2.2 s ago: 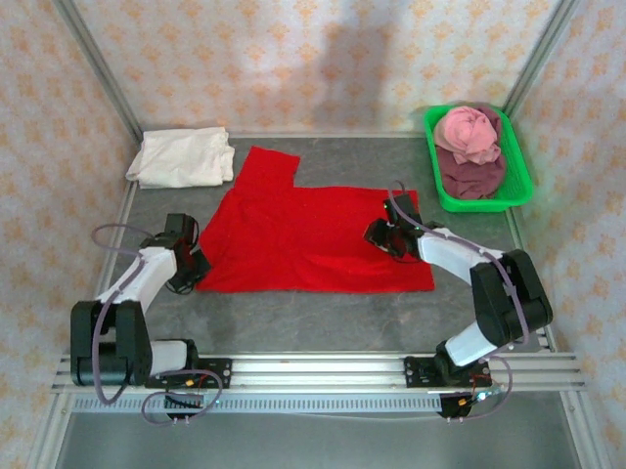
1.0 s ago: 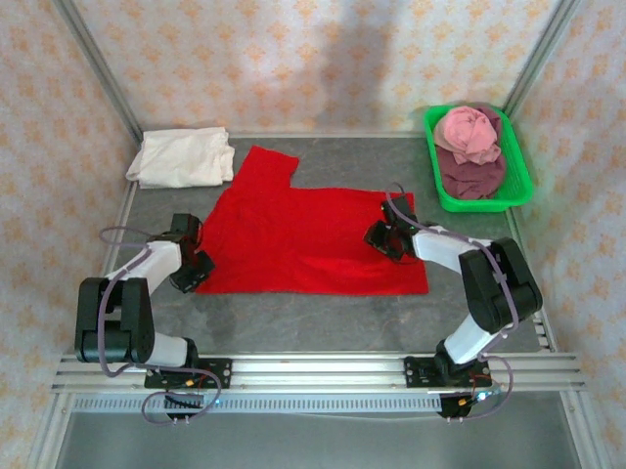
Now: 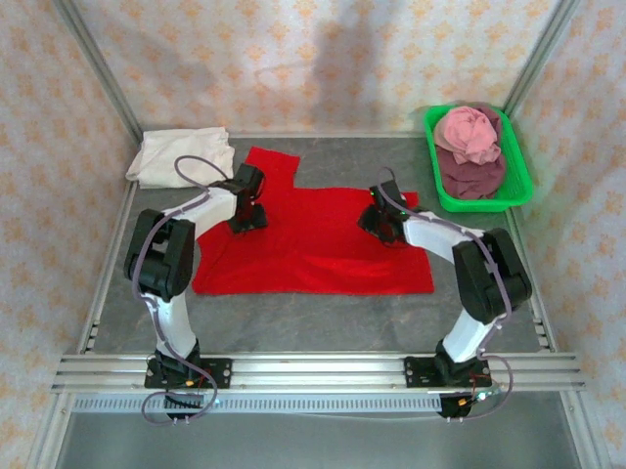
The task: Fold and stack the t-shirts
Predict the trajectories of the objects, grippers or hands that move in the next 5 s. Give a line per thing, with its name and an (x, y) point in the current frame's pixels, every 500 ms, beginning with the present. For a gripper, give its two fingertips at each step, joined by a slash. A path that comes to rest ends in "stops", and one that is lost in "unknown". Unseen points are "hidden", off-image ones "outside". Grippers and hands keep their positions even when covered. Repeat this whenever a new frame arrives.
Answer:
red t-shirt: (307, 236) (307, 242) (313, 259) (313, 259) (313, 259) (313, 259) (313, 258) (313, 256) (310, 253) (305, 247) (305, 247)
robot's left gripper: (245, 227)/(260, 224) (244, 244)/(257, 240) (241, 229)/(262, 224) (247, 149)/(268, 146) (243, 166)/(264, 163) (255, 169)/(262, 168) (259, 168)/(259, 168) (254, 153)/(254, 153) (241, 158)/(241, 158) (234, 151)/(234, 151) (239, 149)/(239, 149)
robot's right gripper: (365, 222)/(375, 228) (358, 230)/(368, 235) (368, 233)/(379, 239) (356, 193)/(371, 200) (360, 201)/(382, 209) (360, 200)/(382, 209) (375, 185)/(398, 195) (400, 189)/(423, 197) (404, 193)/(423, 199) (400, 194)/(420, 201) (396, 192)/(413, 199)

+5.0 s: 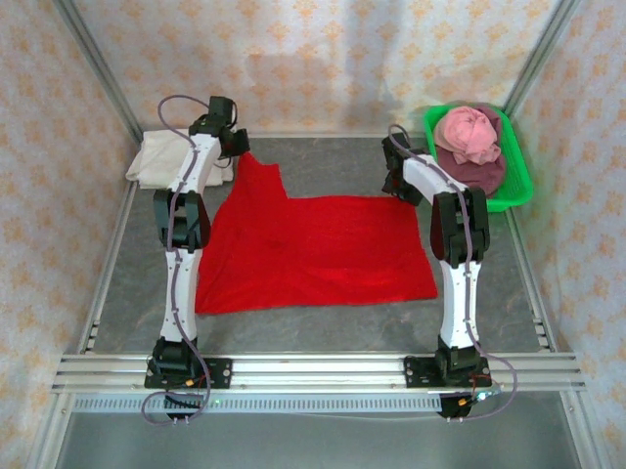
red t-shirt: (305, 247) (305, 247) (306, 246) (306, 246) (307, 243) (307, 240) (312, 245) (313, 247) (315, 253) (316, 257) (317, 259)
robot's left gripper: (239, 148)/(239, 148) (243, 148)/(243, 148) (244, 143)/(244, 143) (245, 143)/(245, 143) (246, 143)/(246, 143) (242, 134)/(243, 134) (233, 164)/(233, 164) (219, 178)/(219, 178) (215, 208)/(215, 208) (212, 233)/(212, 233) (216, 255)/(217, 255)
robot's right gripper: (396, 192)/(413, 199) (403, 203)/(410, 206) (409, 193)/(416, 196) (405, 207)/(415, 212) (408, 205)/(408, 205) (414, 193)/(414, 193) (415, 200)/(415, 200) (415, 200)/(415, 200) (418, 207)/(418, 207) (422, 215)/(422, 215) (423, 231)/(426, 232)

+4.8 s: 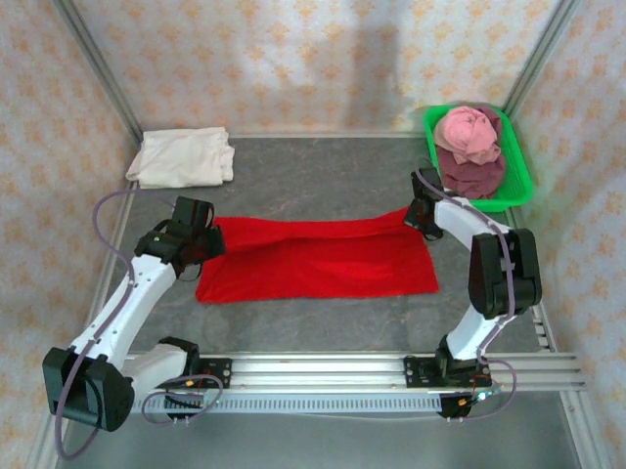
robot's left gripper: (213, 244)/(213, 244) (215, 265)/(222, 263) (225, 256)/(238, 254) (245, 237)/(265, 237) (240, 240)/(255, 239) (251, 247)/(251, 247) (248, 246)/(250, 246) (247, 252)/(256, 251) (257, 252)/(259, 252) (262, 255)/(272, 254) (253, 254)/(271, 253)
robot's right gripper: (423, 224)/(423, 224) (424, 230)/(432, 233) (421, 227)/(429, 231) (400, 223)/(410, 226) stops

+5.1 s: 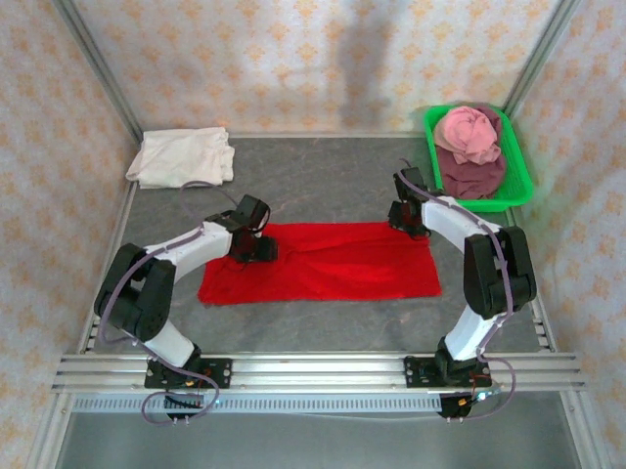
robot's left gripper: (255, 255)/(272, 254) (265, 268)/(277, 268) (254, 246)/(271, 245) (243, 242)/(258, 241) (258, 248)/(273, 248) (266, 250)/(266, 250) (274, 271)/(274, 271) (303, 292)/(305, 292) (259, 239)/(264, 239) (266, 261)/(266, 261) (287, 279)/(287, 279)

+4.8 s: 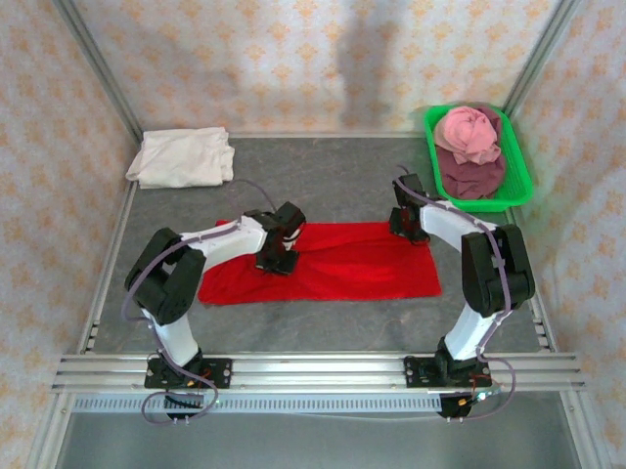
robot's left gripper: (283, 271)/(283, 271) (298, 289)/(298, 289) (269, 244)/(269, 244) (243, 248)/(243, 248) (236, 244)/(236, 244) (237, 244)/(237, 244) stops
robot's right gripper: (398, 229)/(409, 232) (400, 228)/(411, 231) (400, 225)/(411, 228) (412, 222)/(424, 226) (398, 207)/(409, 213) (408, 233)/(416, 239) (403, 226)/(410, 232) (404, 231)/(412, 239) (403, 231)/(408, 235) (408, 232)/(411, 235) (412, 227)/(413, 228)

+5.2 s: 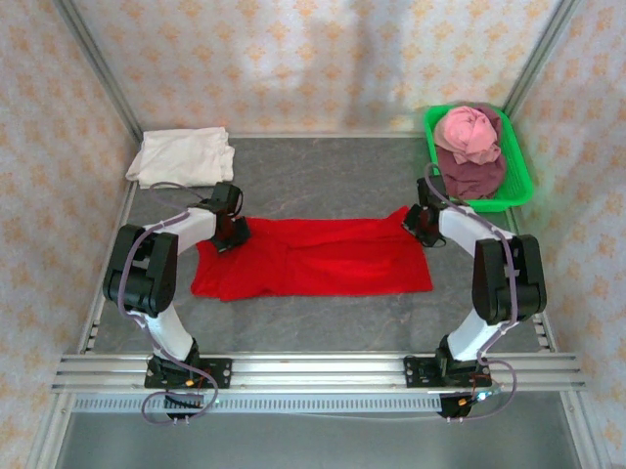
red t-shirt: (311, 256) (312, 255) (312, 255) (313, 255) (313, 255) (313, 255) (313, 255) (313, 245) (319, 240) stops
robot's left gripper: (241, 242)/(241, 242) (243, 240)/(243, 240) (243, 240)/(243, 240) (243, 240)/(243, 240) (243, 240)/(243, 240) (243, 240)/(243, 240) (244, 239)/(244, 239) (254, 207)/(254, 207) (297, 169)/(298, 169) (256, 170)/(256, 170) (265, 187)/(265, 187)
robot's right gripper: (411, 228)/(415, 232) (406, 232)/(413, 237) (410, 233)/(410, 233) (415, 225)/(415, 225) (419, 230)/(420, 231) (421, 232)/(426, 235) (405, 225)/(405, 225) (411, 241)/(411, 241) (375, 279)/(375, 279) (375, 221)/(375, 221) (365, 221)/(365, 221)

